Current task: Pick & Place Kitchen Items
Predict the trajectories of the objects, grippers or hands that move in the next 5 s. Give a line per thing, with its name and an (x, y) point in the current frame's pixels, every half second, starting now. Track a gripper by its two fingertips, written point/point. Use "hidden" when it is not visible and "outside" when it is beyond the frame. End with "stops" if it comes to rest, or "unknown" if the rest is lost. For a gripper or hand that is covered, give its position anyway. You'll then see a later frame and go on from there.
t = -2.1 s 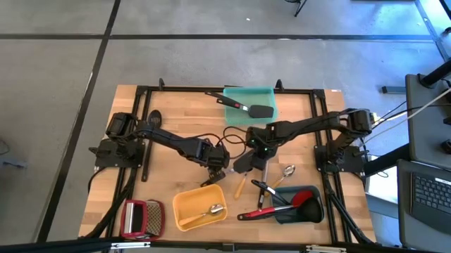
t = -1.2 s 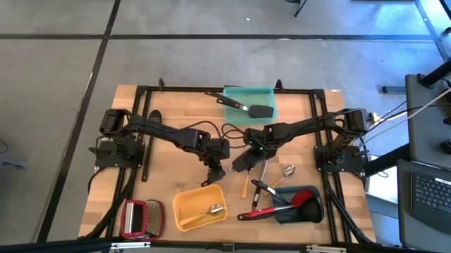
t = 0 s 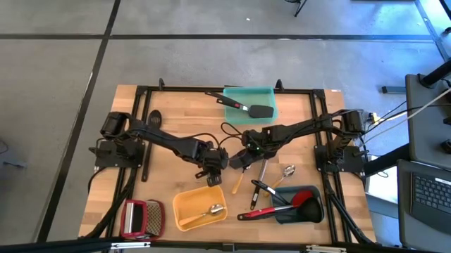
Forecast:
black slotted spatula: (225, 164) (223, 162) (222, 161) (222, 157) (222, 146) (227, 132) (241, 113) (242, 109) stops
wooden-handled spoon: (202, 214) (200, 209) (201, 207) stops
robot's left gripper: (217, 163)/(219, 172) (210, 166)/(212, 175) (212, 166)/(213, 173) (211, 167)/(211, 170) (209, 156)/(210, 160) (212, 133)/(213, 137) (228, 112)/(229, 116) stops
robot's right gripper: (248, 156)/(253, 153) (247, 155)/(251, 153) (247, 155)/(251, 153) (243, 153)/(248, 149) (239, 144)/(243, 137) (255, 136)/(258, 126) (264, 136)/(267, 125) stops

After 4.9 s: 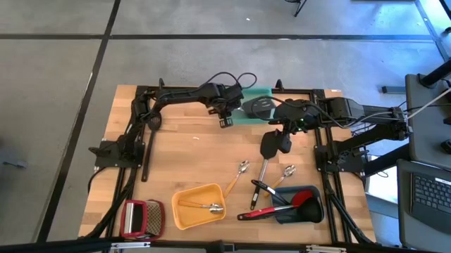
robot's left gripper: (226, 110)/(227, 113) (223, 112)/(224, 115) (224, 111)/(225, 115) (224, 111)/(225, 117) (231, 105)/(232, 111) (243, 120)/(245, 125) (237, 150)/(238, 155) (243, 164)/(245, 170) (229, 170)/(233, 175) (232, 178)/(236, 183) (233, 179)/(236, 183)
robot's right gripper: (266, 134)/(269, 124) (266, 134)/(269, 124) (265, 134)/(268, 124) (264, 133)/(267, 123) (266, 134)/(269, 124) (271, 144)/(277, 136) (275, 158)/(279, 151) (270, 170)/(269, 162) (263, 171)/(263, 164) (259, 170)/(258, 164) (249, 167)/(249, 167)

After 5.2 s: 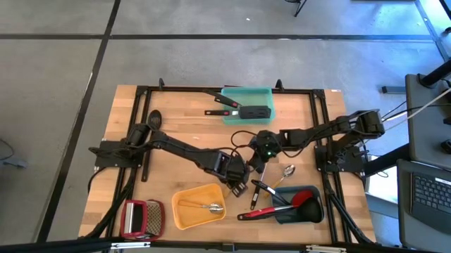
robot's left gripper: (233, 179)/(235, 182) (232, 178)/(235, 181) (231, 177)/(235, 181) (234, 181)/(238, 186) (230, 176)/(236, 183) (230, 182)/(236, 189) (230, 181)/(235, 188) (229, 182)/(235, 188) (229, 182)/(235, 189) (227, 183)/(233, 190) (225, 184)/(230, 191)

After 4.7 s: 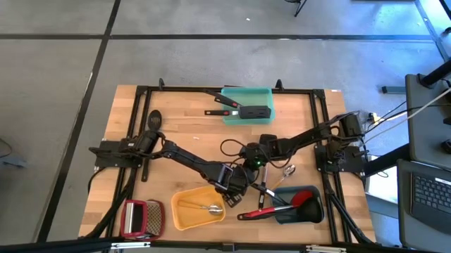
wooden-handled spoon: hidden hidden hidden hidden (235, 173) (227, 176) (213, 181) (199, 187) (193, 192) stops
yellow plastic bin: (199, 207) (196, 204) (192, 197) (189, 193) (188, 193) (188, 193) (189, 193) stops
wooden-handled spoon: (201, 207) (199, 204) (195, 198) (192, 194) stops
robot's left gripper: (225, 185)/(230, 192) (225, 183)/(231, 190) (225, 183)/(230, 189) (230, 183)/(231, 183) (226, 176)/(226, 176) (212, 176)/(212, 177) (179, 189)/(179, 190) (176, 195)/(176, 196) (182, 195)/(182, 195) (183, 195)/(183, 196) (185, 190)/(185, 192)
robot's right gripper: (239, 172)/(239, 172) (242, 170)/(242, 170) (242, 170)/(242, 170) (245, 176)/(245, 176) (252, 172)/(252, 172) (266, 161)/(266, 161) (261, 148)/(261, 148) (259, 144)/(259, 143) stops

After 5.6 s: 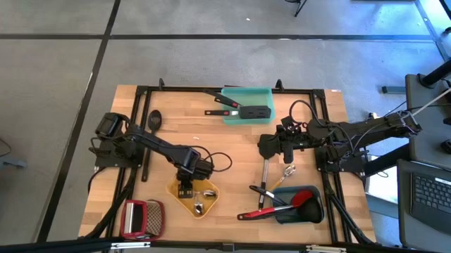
black turner with steel shaft: (265, 170) (265, 170) (265, 170) (265, 170) (265, 170) (265, 170) (257, 170) (253, 170) (254, 168) (257, 164) (257, 163)
robot's left gripper: (185, 183)/(186, 190) (185, 174)/(186, 182) (193, 149)/(198, 157) (215, 147)/(220, 154) (228, 150)/(233, 155) (231, 143)/(237, 147) (231, 142)/(237, 146) (231, 143)/(237, 147) (237, 163)/(242, 167) (248, 166)/(252, 172) (248, 166)/(251, 173)
robot's right gripper: (258, 145)/(258, 145) (260, 155)/(260, 155) (269, 163)/(269, 163) (269, 153)/(269, 153) (275, 166)/(275, 166) (273, 171)/(273, 171) (256, 167)/(256, 167) (254, 160)/(254, 160) (266, 147)/(266, 147) (268, 146)/(268, 146) (269, 149)/(269, 149)

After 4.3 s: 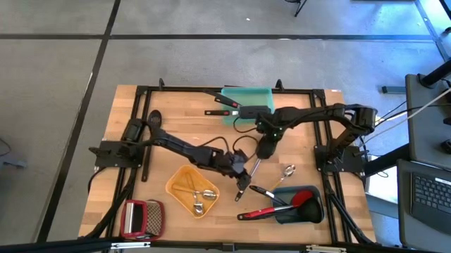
black turner with steel shaft: (256, 166) (257, 162) (257, 163) (256, 163) (254, 163) (252, 162) (249, 161) (245, 135) (242, 112) (240, 102) (238, 96)
robot's left gripper: (247, 170)/(251, 176) (244, 165)/(248, 172) (244, 168)/(246, 176) (244, 179)/(246, 187) (243, 173)/(246, 181) (237, 168)/(240, 175) (231, 169)/(231, 172) (228, 143)/(229, 145) (218, 105)/(219, 107) (223, 100)/(223, 102) (220, 97)/(220, 99)
robot's right gripper: (269, 143)/(269, 143) (269, 148)/(269, 148) (268, 152)/(268, 152) (267, 154)/(267, 154) (266, 155)/(266, 155) (266, 154)/(266, 154) (255, 145)/(255, 145) (261, 124)/(261, 124) (265, 124)/(265, 124) (265, 118)/(265, 118) (264, 117)/(264, 117)

